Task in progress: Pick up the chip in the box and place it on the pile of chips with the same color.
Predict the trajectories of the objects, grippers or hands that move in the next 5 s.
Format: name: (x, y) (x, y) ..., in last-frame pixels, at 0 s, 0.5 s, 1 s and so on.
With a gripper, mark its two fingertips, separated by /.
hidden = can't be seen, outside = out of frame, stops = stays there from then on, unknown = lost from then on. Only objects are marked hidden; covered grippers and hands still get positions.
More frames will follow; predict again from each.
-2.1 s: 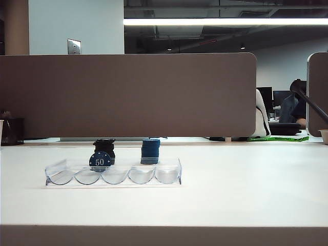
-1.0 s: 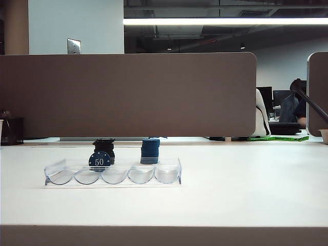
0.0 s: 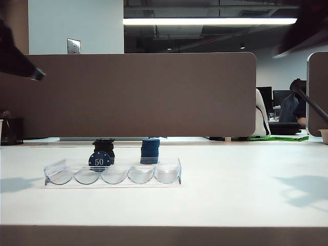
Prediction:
robot's left gripper: (36, 75)/(37, 75) (74, 93)/(74, 94) (84, 124)/(83, 127) (93, 132)/(92, 137) (96, 143)/(95, 149) (97, 146)/(98, 152) (100, 143)/(100, 149) (97, 151)/(97, 156) (96, 152)/(96, 156) stops
robot's right gripper: (274, 50)/(274, 50) (231, 79)/(231, 79) (229, 81)/(229, 81) (228, 90)/(228, 90) stops

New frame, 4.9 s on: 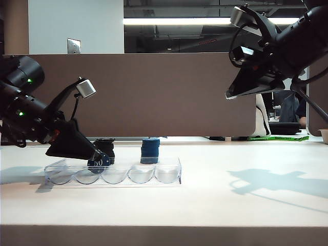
blue poker chip marked 50: (98, 163) (98, 163) (98, 163) (99, 156) (104, 132) (122, 91) (143, 71) (138, 68) (149, 89) (153, 103) (153, 114)
robot's left gripper: (96, 154)/(96, 157) (97, 153)/(97, 156) (98, 153)/(98, 155) (98, 153)/(98, 154) (102, 123)/(102, 123) (111, 68)/(111, 67) (138, 60)/(140, 59) (129, 66)/(129, 64) (141, 92)/(142, 90) (141, 88)/(143, 86) (143, 108)/(144, 106)

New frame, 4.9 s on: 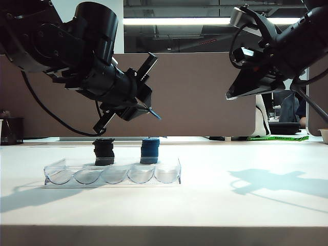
blue poker chip marked 50: (154, 114) (150, 116) (152, 120) (158, 120) (156, 129) (153, 131) (152, 132) stops
robot's left gripper: (145, 108)/(146, 107) (139, 108)/(140, 107) (140, 115)/(141, 113) (149, 112)/(151, 111) (147, 123)/(148, 121) (144, 125)/(145, 124) (143, 126)/(144, 124) (142, 126)/(144, 123) (142, 126)/(145, 123) stops

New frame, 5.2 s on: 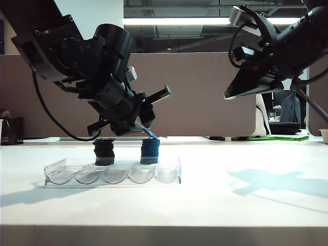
robot's left gripper: (140, 127)/(146, 124) (140, 129)/(146, 127) (139, 130)/(146, 128) (139, 131)/(145, 130) (136, 134)/(142, 134) (140, 116)/(147, 116) (132, 78)/(136, 78) (116, 55)/(117, 55) (87, 43)/(89, 43) (48, 35)/(50, 35) (6, 27)/(8, 27)
robot's right gripper: (226, 91)/(226, 91) (226, 91)/(226, 91) (226, 90)/(226, 90) (226, 89)/(226, 89) (226, 89)/(226, 89) (226, 89)/(226, 89) (226, 89)/(226, 89) (257, 77)/(257, 77) (324, 30)/(324, 30) outside outside

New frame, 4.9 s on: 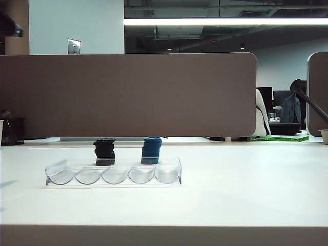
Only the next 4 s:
robot's left gripper: (14, 30)/(16, 30) outside outside outside outside outside outside outside outside

